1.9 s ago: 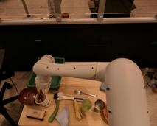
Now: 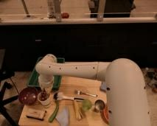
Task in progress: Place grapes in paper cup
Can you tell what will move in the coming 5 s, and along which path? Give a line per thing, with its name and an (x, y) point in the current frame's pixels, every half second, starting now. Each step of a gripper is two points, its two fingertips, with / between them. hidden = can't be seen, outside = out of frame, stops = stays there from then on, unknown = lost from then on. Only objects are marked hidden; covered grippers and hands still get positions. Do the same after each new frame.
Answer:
purple grapes: (43, 95) (43, 96) (42, 96) (40, 96) (39, 96) (38, 97) (38, 98) (38, 98) (39, 98) (40, 98) (41, 98)
robot's right gripper: (45, 92)/(43, 91) (45, 92)/(43, 91) (43, 92)/(42, 91) (42, 92)/(40, 91) (40, 93)/(38, 92) (38, 93)/(37, 92) (38, 92)/(36, 92) (38, 92)/(36, 92) (38, 92)/(37, 92) (41, 92)/(39, 91) (42, 93)/(40, 92)

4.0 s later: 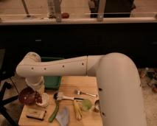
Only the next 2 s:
robot's right gripper: (38, 92)/(37, 92) (41, 92)/(39, 91) (42, 93)/(40, 92) (44, 94)/(39, 91) (49, 97)/(35, 88)

